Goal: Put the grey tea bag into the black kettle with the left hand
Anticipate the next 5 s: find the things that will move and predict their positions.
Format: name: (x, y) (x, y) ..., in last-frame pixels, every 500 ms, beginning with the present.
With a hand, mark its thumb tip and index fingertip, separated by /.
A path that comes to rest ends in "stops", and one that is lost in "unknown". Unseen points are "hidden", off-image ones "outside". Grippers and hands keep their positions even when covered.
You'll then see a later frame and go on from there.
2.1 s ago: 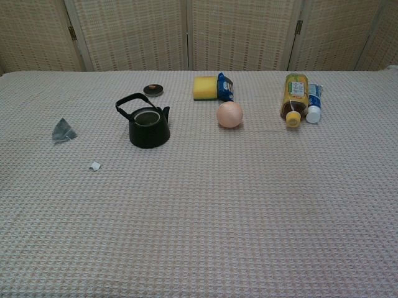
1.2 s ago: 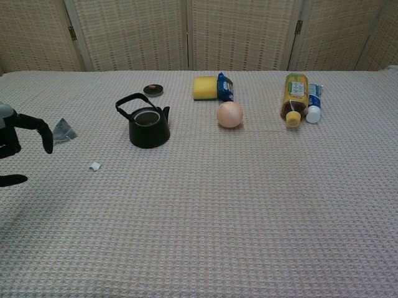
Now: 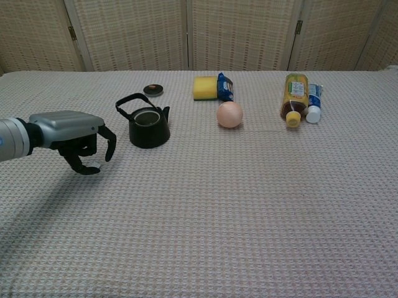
grey tea bag: hidden hidden hidden hidden hidden hidden hidden (88, 135) (138, 128) (132, 97) (149, 103)
left robot hand: (99, 170)/(108, 161) (96, 171)/(106, 161) (93, 172)/(103, 163) (93, 171)/(97, 164) (93, 170)/(91, 163) (90, 166)/(87, 161) (90, 154)/(87, 151) (101, 113)/(97, 109) (120, 62)/(117, 56) (135, 32)/(132, 26) (139, 38)/(135, 32)

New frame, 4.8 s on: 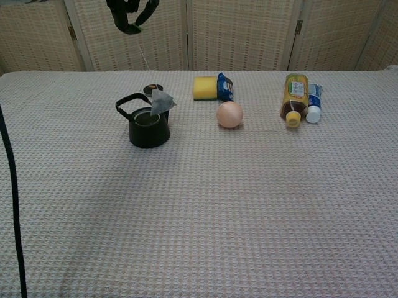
grey tea bag: (162, 102) (129, 104) (148, 117) stops
left robot hand: (141, 30)/(137, 24) (136, 49)/(133, 43) (143, 58)/(140, 52) (140, 76)/(142, 68) (116, 95)/(141, 69) (61, 134)/(106, 84) (85, 125)/(120, 99) (116, 120)/(148, 110) (128, 122)/(156, 115) (131, 123)/(157, 117) (126, 123)/(152, 116)

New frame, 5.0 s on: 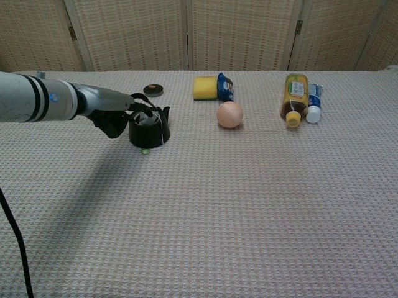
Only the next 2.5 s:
left robot hand: (126, 123)/(152, 116) (122, 124)/(147, 120) (122, 119)/(149, 114) (119, 104)/(151, 98) outside outside

